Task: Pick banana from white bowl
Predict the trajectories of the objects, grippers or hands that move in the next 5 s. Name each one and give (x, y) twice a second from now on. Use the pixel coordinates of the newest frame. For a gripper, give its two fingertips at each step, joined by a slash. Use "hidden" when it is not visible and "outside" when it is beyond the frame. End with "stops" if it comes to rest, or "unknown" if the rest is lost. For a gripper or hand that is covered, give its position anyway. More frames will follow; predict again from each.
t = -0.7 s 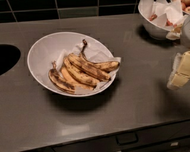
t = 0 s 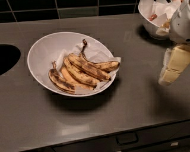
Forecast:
robot gripper with yellow fingers: (164, 83)/(158, 32) (158, 80)/(151, 31) (152, 78)/(145, 29) (144, 77)/(137, 29) (136, 76)/(129, 30) (128, 75)/(121, 28) (117, 72)/(110, 25) (107, 74)/(101, 28) (97, 75)/(93, 33) (95, 76)/(91, 34) (91, 78)/(90, 37)

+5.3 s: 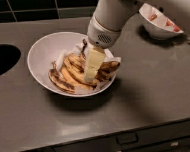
brown-spotted banana: (89, 67) (89, 67) (89, 67) (89, 67) (89, 67) (89, 67) (89, 68) (88, 68) (88, 66) (86, 64) (83, 61)
robot gripper with yellow fingers: (88, 80)/(89, 40) (83, 81)/(86, 44) (80, 80)/(84, 47) (80, 78)/(85, 52) (81, 76)/(85, 55) (82, 73)/(86, 59) (83, 72)/(86, 61) (82, 72)/(86, 61) (82, 71)/(85, 61) (80, 68)/(83, 58) (78, 65)/(81, 55)

